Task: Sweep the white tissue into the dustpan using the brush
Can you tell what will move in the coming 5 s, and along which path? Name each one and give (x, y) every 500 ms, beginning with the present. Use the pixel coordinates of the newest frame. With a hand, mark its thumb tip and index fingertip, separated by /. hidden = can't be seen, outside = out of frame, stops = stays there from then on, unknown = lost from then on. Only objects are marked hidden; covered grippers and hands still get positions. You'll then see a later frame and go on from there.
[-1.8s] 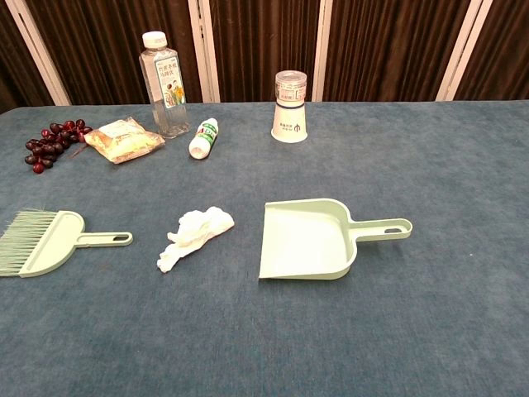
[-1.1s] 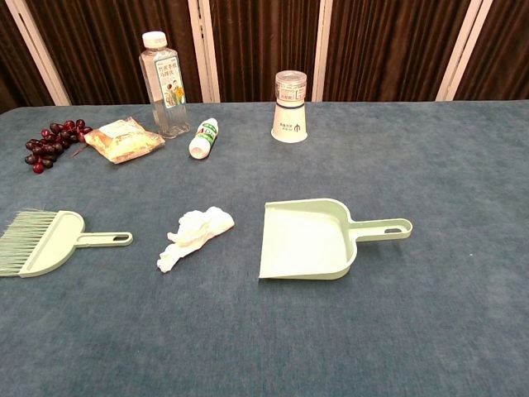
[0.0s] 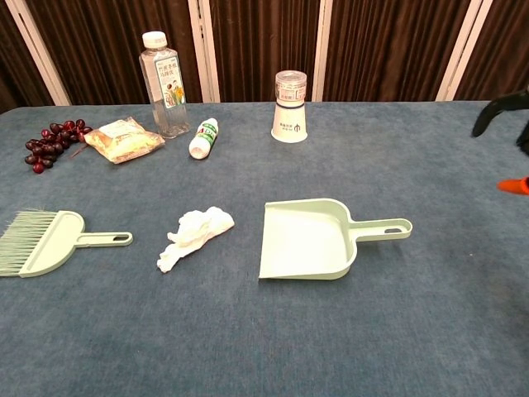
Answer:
pale green dustpan: (316, 237) (316, 237) (316, 237) (316, 237) (313, 237) (311, 235) (305, 236) (302, 235) (304, 231) (302, 230) (301, 227)
left robot hand: outside outside outside outside outside outside (36, 229)/(64, 179) (58, 233)/(82, 190) (89, 239)/(106, 206) (95, 247)/(109, 220) (96, 252)/(105, 232)
right robot hand: (498, 185)/(474, 135) (422, 230)/(410, 195) (403, 241)/(393, 208) (400, 239)/(393, 214) (395, 237)/(392, 216) (393, 233)/(391, 213) (387, 233)/(385, 212) (383, 231)/(381, 210) (384, 227)/(381, 207) (381, 225)/(379, 205) (381, 222)/(379, 202)

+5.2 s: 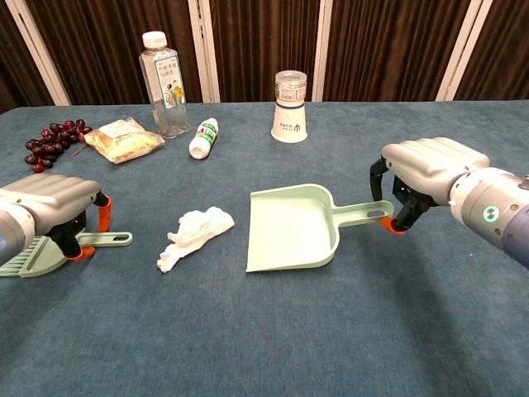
pale green hand brush: (50, 242) (55, 241) (58, 232) (67, 223) (98, 222) (127, 226) (167, 227) (214, 208) (247, 186) (185, 141) (160, 171)
crumpled white tissue: (195, 235) (195, 235) (195, 235) (195, 235) (195, 235) (195, 235) (196, 235) (220, 230) (253, 225) (226, 227) (227, 227)
left robot hand: (93, 250)/(103, 232) (101, 249)/(108, 233) (101, 227)/(107, 211) (100, 209)/(106, 188) (126, 203)/(131, 181) (155, 207)/(158, 185) (194, 202)/(195, 180) (236, 179)/(233, 158) (262, 154)/(255, 131) (194, 111)/(195, 89) (170, 148)/(174, 127)

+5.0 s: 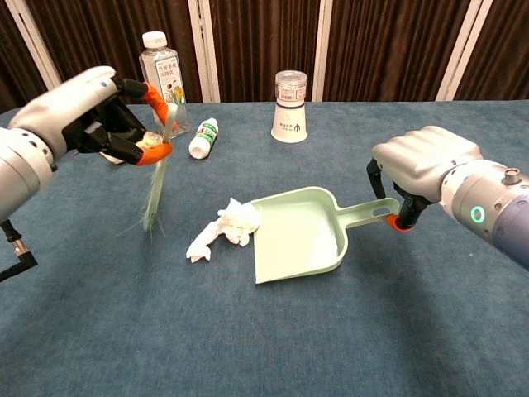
pale green dustpan: (307, 232) (310, 231) (305, 232) (308, 229) (311, 230) (322, 231) (332, 232) (335, 234) stops
pale green hand brush: (160, 171) (223, 194) (272, 198) (299, 176) (288, 127) (230, 67) (157, 70) (123, 124) (123, 196) (104, 212) (89, 214)
crumpled white tissue: (227, 227) (234, 228) (275, 229) (292, 223) (293, 228) (303, 229) (313, 228) (319, 229) stops
left robot hand: (170, 148)/(174, 127) (236, 172)/(233, 150) (292, 170)/(286, 144) (316, 150)/(309, 125) (300, 97)/(293, 72) (235, 22)/(230, 4) (153, 33)/(153, 24) (116, 104)/(126, 83) (100, 160)/(110, 135) (69, 206)/(103, 151) (34, 171)/(73, 81)
right robot hand: (387, 218)/(382, 199) (391, 219)/(385, 200) (387, 218)/(381, 199) (390, 216)/(385, 196) (392, 218)/(387, 199) (403, 221)/(398, 202) (415, 222)/(403, 193) (425, 222)/(393, 167) (443, 203)/(405, 140) (455, 193)/(416, 126) (456, 184)/(417, 115)

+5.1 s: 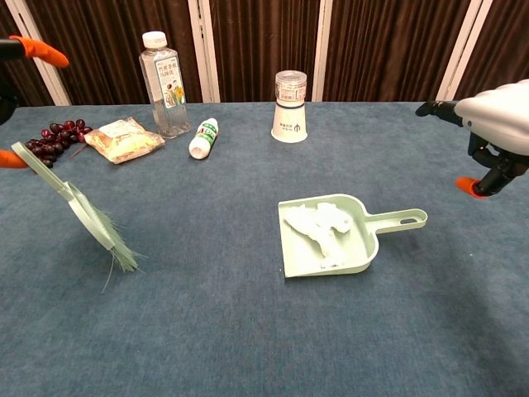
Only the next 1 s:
pale green hand brush: (87, 215) (64, 241) (56, 271)
left robot hand: (26, 160)/(66, 64) (0, 108)/(7, 9) outside
right robot hand: (456, 182)/(417, 113) (472, 169)/(434, 98) (491, 181)/(449, 107)

